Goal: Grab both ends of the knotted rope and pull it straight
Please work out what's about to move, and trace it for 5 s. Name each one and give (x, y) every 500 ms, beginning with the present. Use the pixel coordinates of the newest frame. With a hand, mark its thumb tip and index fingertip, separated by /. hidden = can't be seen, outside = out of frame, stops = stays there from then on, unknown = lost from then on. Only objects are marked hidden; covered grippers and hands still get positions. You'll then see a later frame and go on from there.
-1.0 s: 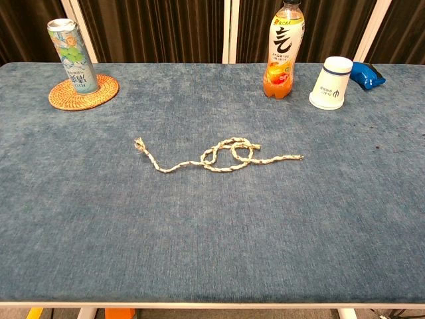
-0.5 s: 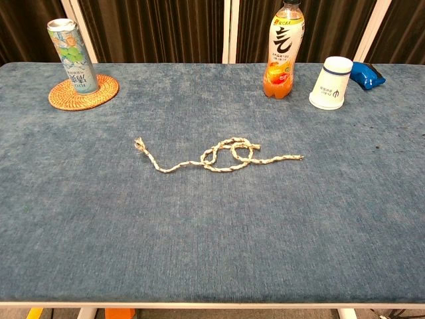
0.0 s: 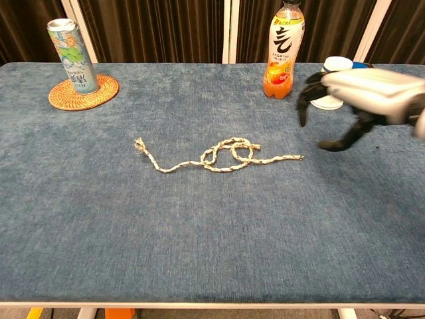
beige twisted rope: (220, 156) (220, 156) (220, 155) (224, 153) (235, 144) (239, 143) (242, 143) (242, 144) (240, 142) (236, 144) (229, 141)
left hand: outside outside outside outside (46, 131)/(73, 96) (136, 169)/(151, 150) (154, 173)/(161, 164) (158, 171)/(161, 166) (152, 165)/(154, 159) (78, 142)/(80, 136) (56, 152)/(56, 147)
right hand: (319, 144)/(303, 126) (282, 161)/(272, 148) (271, 160)/(265, 156) (290, 141)/(285, 136) (320, 105)/(317, 100) (330, 105)/(327, 101) (333, 108)/(330, 104) (334, 109)/(332, 106) (343, 106)/(341, 102) (412, 97)/(408, 91) outside

